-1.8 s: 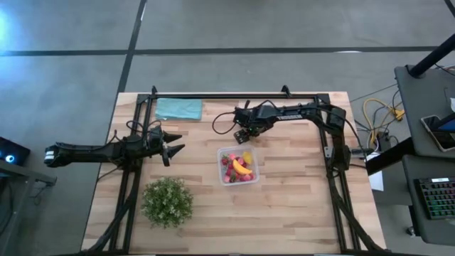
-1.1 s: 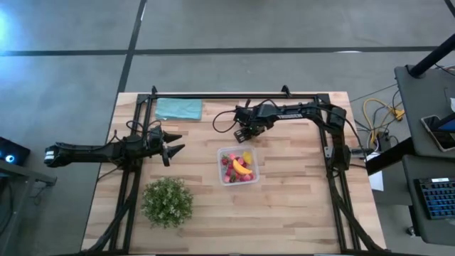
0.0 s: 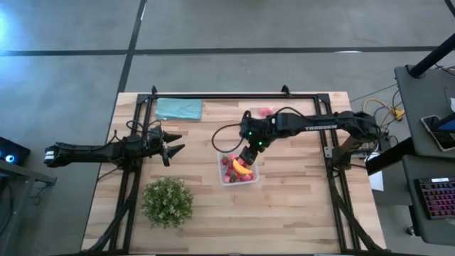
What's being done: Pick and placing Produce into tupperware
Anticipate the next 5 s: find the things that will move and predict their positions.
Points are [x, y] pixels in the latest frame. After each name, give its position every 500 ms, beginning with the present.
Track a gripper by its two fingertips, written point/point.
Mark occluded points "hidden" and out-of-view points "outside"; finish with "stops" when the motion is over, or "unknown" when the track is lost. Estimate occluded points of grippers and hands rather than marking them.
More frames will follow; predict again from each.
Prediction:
robot's right gripper: [244, 155]/[248, 150] [237, 146]/[244, 140] [247, 138]/[253, 131] [250, 135]/[253, 126] [251, 129]/[254, 121] [247, 133]/[250, 125] [245, 131]/[248, 124] [245, 131]/[249, 124] [245, 130]/[249, 125] [249, 131]/[252, 127] [241, 140]/[245, 136]

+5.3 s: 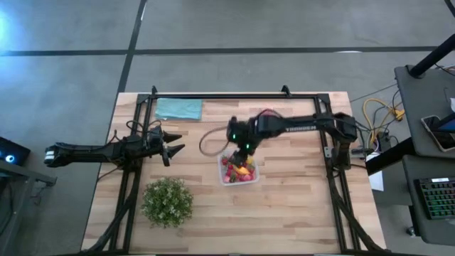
robot's right gripper: [237, 160]/[241, 155] [236, 160]/[243, 153] [242, 125]/[252, 121] [238, 124]/[247, 120] [237, 124]/[245, 121] [239, 123]/[244, 121] [239, 124]/[242, 122] [236, 140]/[239, 137] [238, 158]/[243, 154] [246, 130]/[256, 125] [271, 110]/[280, 107]

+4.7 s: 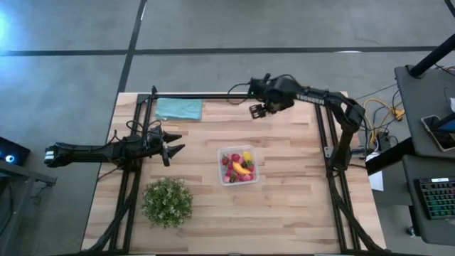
round pink fruit: hidden [269, 111] [269, 111] [269, 111] [269, 111] [269, 110] [268, 107] hidden hidden [242, 159] [242, 159]
robot's right gripper: [263, 114]/[273, 111] [271, 112]/[280, 109] [268, 109]/[276, 106] [267, 110]/[275, 107] [268, 111]/[274, 108] [269, 110]/[274, 108] [253, 123]/[258, 121] [241, 157]/[245, 153] [240, 154]/[249, 148] [256, 122]/[266, 119] [259, 117]/[268, 113]

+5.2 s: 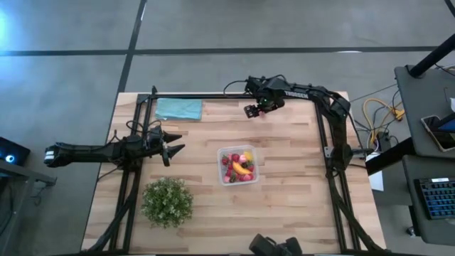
round pink fruit: [263, 112] [263, 112] [263, 112] [263, 112] [262, 112] hidden [234, 169] [232, 171] [230, 175] stops
robot's right gripper: [257, 115]/[266, 112] [259, 113]/[268, 110] [258, 115]/[267, 112] [260, 115]/[265, 113] [257, 116]/[262, 114] [245, 141]/[249, 138] [240, 164]/[246, 160] [234, 165]/[243, 158] [243, 157]/[250, 146] [285, 176]/[287, 162] [303, 191]/[298, 177]

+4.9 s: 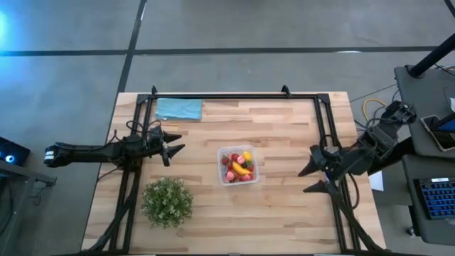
robot's right gripper: [303, 189]/[299, 175] [293, 198]/[288, 184] [282, 169]/[279, 157] [285, 170]/[280, 160] [291, 163]/[288, 154] [291, 165]/[288, 155] [291, 166]/[290, 160] stops

